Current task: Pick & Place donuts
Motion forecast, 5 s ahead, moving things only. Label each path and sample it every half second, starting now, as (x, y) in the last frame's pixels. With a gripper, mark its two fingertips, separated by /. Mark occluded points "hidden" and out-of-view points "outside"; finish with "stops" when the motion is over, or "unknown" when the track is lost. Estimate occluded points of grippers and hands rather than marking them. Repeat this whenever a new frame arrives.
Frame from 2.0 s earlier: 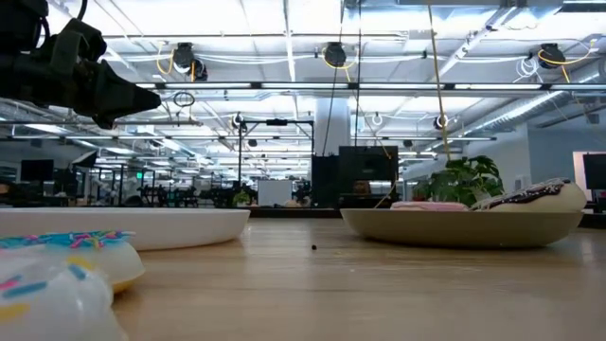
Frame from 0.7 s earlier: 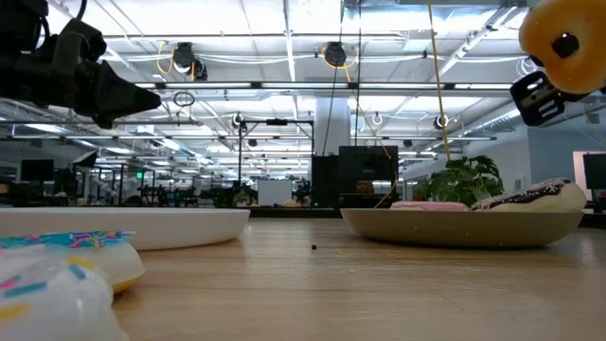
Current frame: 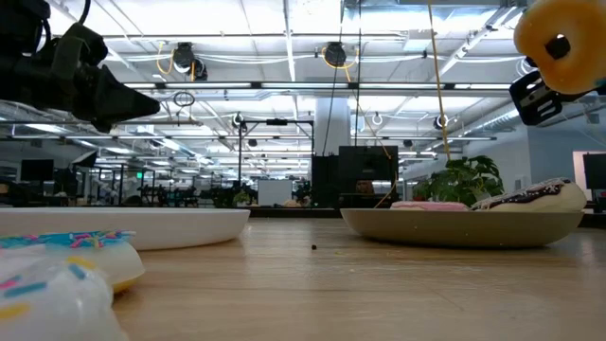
blue frosted donut with white sprinkles: (563, 44) (519, 47) (454, 97) (426, 172) (422, 202) (423, 209) (425, 212) stops
robot's left gripper: (162, 108)/(162, 106) (163, 106)/(162, 104) (163, 107)/(162, 105) (162, 108)/(162, 106) (162, 108)/(162, 106) (162, 109)/(162, 107) (162, 112)/(161, 110) (163, 106)/(162, 104) (164, 98)/(163, 95) (165, 84)/(165, 80) (162, 16)/(159, 10)
robot's right gripper: (535, 59)/(533, 60) (487, 61)/(486, 62) (405, 99)/(405, 100) (402, 208)/(402, 208) (409, 228)/(407, 229) (417, 220)/(411, 223) (392, 158)/(383, 171) outside (518, 13)/(517, 13) (510, 40)/(510, 40) (508, 28)/(508, 28)

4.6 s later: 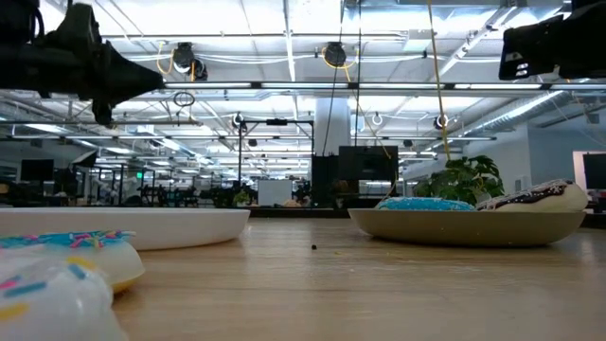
small chocolate sprinkled donut: hidden hidden hidden hidden hidden hidden hidden hidden hidden (98, 53) (141, 104)
robot's left gripper: (165, 80)/(165, 76) (167, 7)/(164, 1) (124, 31)/(120, 24) outside outside outside outside outside outside (50, 45)/(50, 44) (165, 120)/(164, 120)
robot's right gripper: (510, 39)/(510, 39) (508, 22)/(508, 22) (508, 28)/(508, 28) (509, 11)/(509, 11) (509, 17)/(509, 17) (509, 19)/(509, 19) (509, 21)/(509, 21) (509, 21)/(509, 21) (509, 23)/(509, 23) (509, 28)/(509, 28) (509, 31)/(509, 31)

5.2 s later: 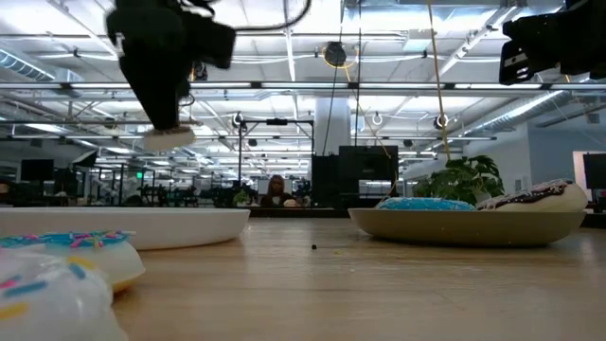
small chocolate sprinkled donut: (169, 138) (172, 163) (176, 187) (181, 205) (176, 198) (162, 197) (171, 197) (174, 197) (180, 197) (185, 198) (196, 171)
robot's left gripper: (174, 151)/(173, 150) (175, 215)/(174, 215) (179, 224)/(177, 225) (188, 205)/(184, 209) (182, 200)/(176, 205) (176, 202)/(173, 203) (191, 200)/(171, 205) (178, 203)/(176, 203) (189, 201)/(181, 203) (190, 202)/(187, 204) (195, 189)/(193, 189)
robot's right gripper: (509, 32)/(509, 32) (509, 32)/(509, 32) (509, 32)/(509, 32) (509, 32)/(509, 32) (509, 32)/(509, 32) (509, 32)/(509, 32) (509, 32)/(509, 32) (509, 32)/(509, 32) (501, 36)/(501, 36) (443, 50)/(443, 50) (318, 89)/(318, 89)

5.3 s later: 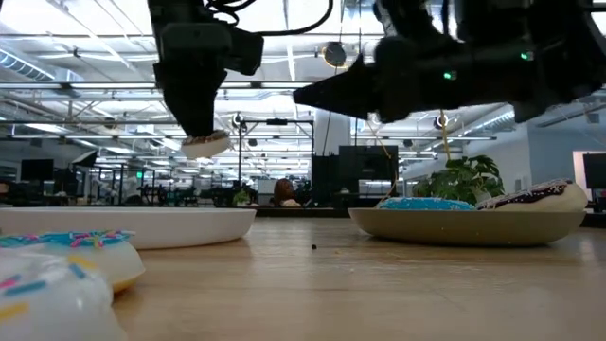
small chocolate sprinkled donut: (205, 145) (200, 159) (195, 174) (195, 191) (204, 210) hidden hidden hidden hidden hidden hidden
robot's left gripper: (204, 154)/(207, 151) (203, 165)/(207, 162) (191, 189)/(194, 187) (206, 186)/(209, 183) (211, 185)/(215, 180) (208, 174)/(209, 170) (165, 114)/(163, 106) (161, 113)/(158, 105) (160, 112)/(156, 104) (141, 87)/(134, 68) outside
robot's right gripper: (288, 108)/(288, 108) (251, 126)/(251, 126) (225, 155)/(225, 155) (219, 160)/(219, 160) (214, 185)/(214, 185) (222, 150)/(222, 150) (398, 7)/(398, 7) (508, 7)/(508, 7) (515, 26)/(515, 26) stops

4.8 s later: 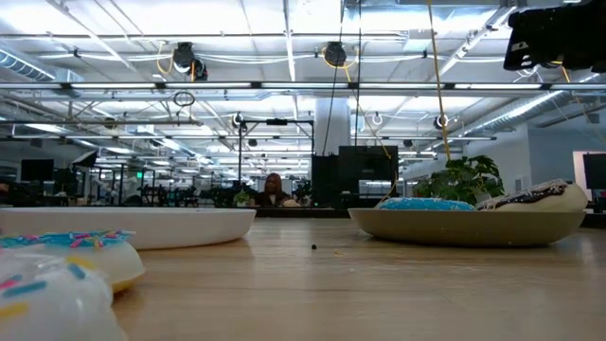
small red frosted donut: hidden hidden hidden hidden hidden hidden hidden hidden (83, 10) (116, 71) (147, 121)
robot's left gripper: outside outside outside outside outside outside outside outside (53, 15)/(48, 12) (152, 76)/(149, 75) (143, 140)/(140, 139)

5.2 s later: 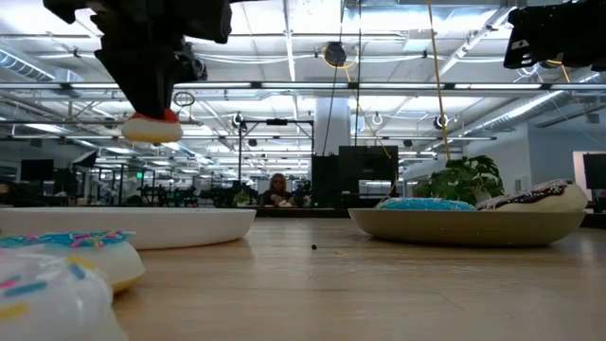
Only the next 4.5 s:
small red frosted donut: (152, 128) (147, 170) (142, 212) (143, 216) (143, 216) (143, 216) (143, 216) (147, 216) (153, 216) (158, 216)
robot's left gripper: (159, 136)/(158, 135) (168, 186)/(167, 187) (152, 219)/(150, 220) (168, 203)/(153, 205) (189, 161)/(178, 156) (166, 160)/(163, 159) (156, 188)/(155, 188) (157, 216)/(156, 216) (166, 204)/(163, 205) (174, 156)/(169, 153)

